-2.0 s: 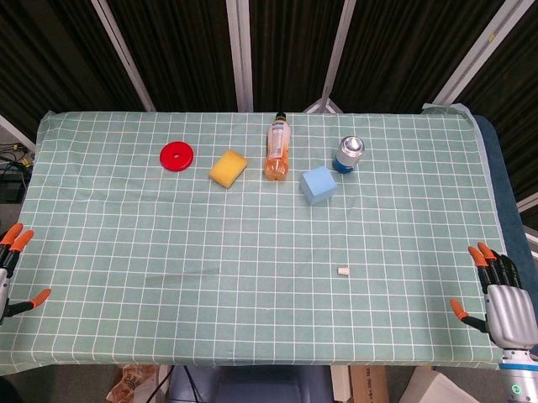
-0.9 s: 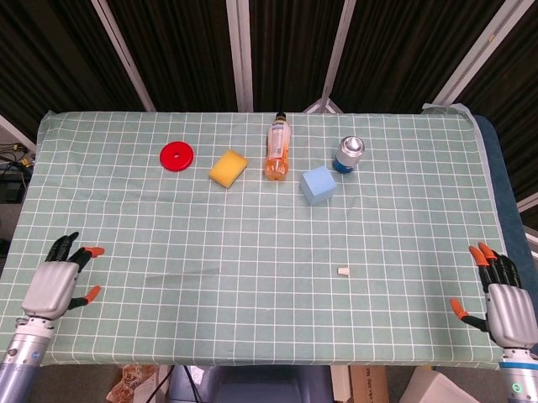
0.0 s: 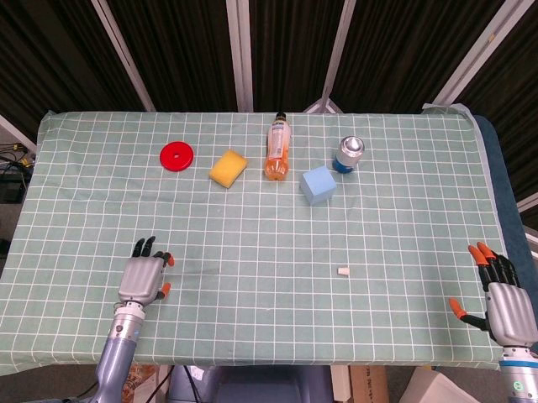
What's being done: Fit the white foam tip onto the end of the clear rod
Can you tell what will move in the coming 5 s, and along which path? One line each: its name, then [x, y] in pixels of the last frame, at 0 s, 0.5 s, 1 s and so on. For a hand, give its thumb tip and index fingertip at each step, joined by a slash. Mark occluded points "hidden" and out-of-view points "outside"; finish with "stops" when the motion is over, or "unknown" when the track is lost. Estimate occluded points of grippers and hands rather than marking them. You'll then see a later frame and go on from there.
clear rod: [182, 275] [182, 275] [182, 275] [181, 273] [180, 270] [183, 255] [187, 242] [186, 229] [182, 221] stops
left hand: [169, 285]/[172, 264] [170, 285]/[172, 269] [172, 284]/[175, 271] [172, 284]/[174, 271] [172, 281]/[174, 269] [176, 266]/[179, 255] [180, 249]/[184, 238] [180, 237]/[185, 226] [174, 228]/[180, 217] stops
right hand: [450, 299]/[469, 246] [449, 300]/[468, 246] [449, 300]/[468, 246] [448, 300]/[468, 247] [448, 300]/[468, 247] [447, 300]/[467, 247] [437, 298]/[452, 247] [397, 292]/[401, 249] [356, 285]/[354, 259] [345, 279]/[345, 263] [345, 277]/[346, 266]

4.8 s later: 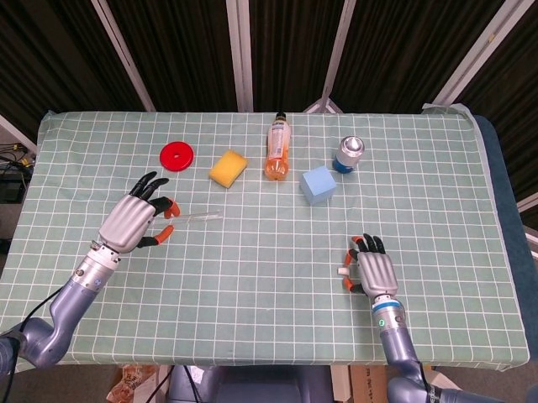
clear rod: [180, 219] [179, 219] [177, 219] [181, 218] [215, 217] [240, 218] [251, 219] [256, 220] [262, 221] [269, 222] [274, 222]
white foam tip: [343, 271] [344, 270] [344, 271] [344, 263] [356, 227] [340, 203] [323, 208] [320, 208] [319, 210] [317, 212] [316, 214]
left hand: [172, 226]/[177, 216] [172, 226]/[177, 216] [170, 226]/[175, 215] [176, 226]/[181, 215] [210, 223]/[216, 213] [235, 226]/[240, 216] [243, 226]/[248, 216] [248, 227]/[253, 217] [254, 229]/[258, 219] [259, 230]/[263, 220] [263, 231]/[268, 221]
right hand: [345, 278]/[346, 265] [346, 275]/[348, 266] [346, 275]/[347, 267] [347, 267]/[348, 259] [358, 232]/[360, 222] [344, 208]/[345, 198] [328, 212]/[324, 198] [325, 213]/[321, 199] [324, 214]/[319, 201] [323, 216]/[318, 203] [322, 218]/[317, 204]

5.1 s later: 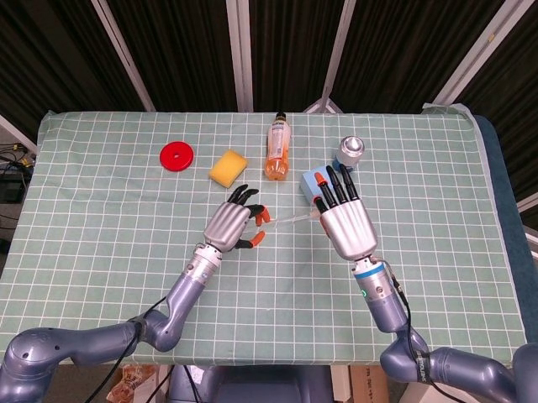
clear rod: [275, 222] [277, 222] [278, 223] [278, 224] [278, 226] [277, 226] [274, 225] [262, 226] [255, 231] [250, 238] [239, 242]
white foam tip: [316, 214] [315, 215] [315, 216] [314, 217] [312, 219] [310, 221] [307, 224] [295, 239] [288, 242] [283, 249] [273, 253]
left hand: [264, 232]/[268, 222] [266, 232]/[270, 221] [267, 233]/[272, 222] [269, 233]/[273, 223] [270, 234]/[274, 224] [270, 235]/[274, 225] [266, 232]/[270, 223] [251, 225]/[256, 217] [243, 230]/[248, 221] [238, 235]/[243, 227] [227, 240]/[232, 232]
right hand: [322, 218]/[317, 204] [321, 219]/[315, 205] [320, 220]/[315, 205] [320, 221]/[315, 207] [318, 223]/[313, 209] [317, 225]/[310, 211] [320, 224]/[312, 206] [331, 222]/[318, 183] [343, 222]/[333, 182] [351, 223]/[342, 181] [350, 226]/[341, 183]

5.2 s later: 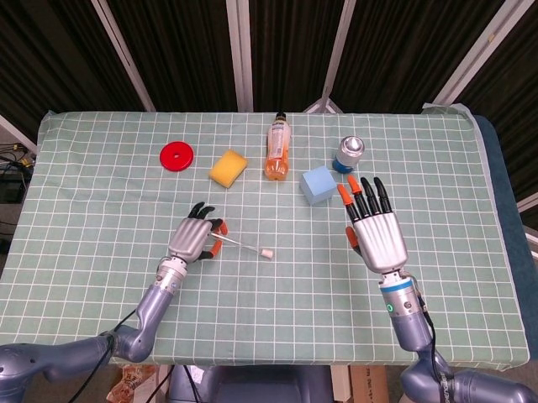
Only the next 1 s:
clear rod: [234, 243] [227, 247] [217, 264]
white foam tip: [267, 254] [257, 260] [249, 278]
left hand: [220, 241]/[224, 233] [211, 243]/[217, 238] [194, 259]/[207, 213]

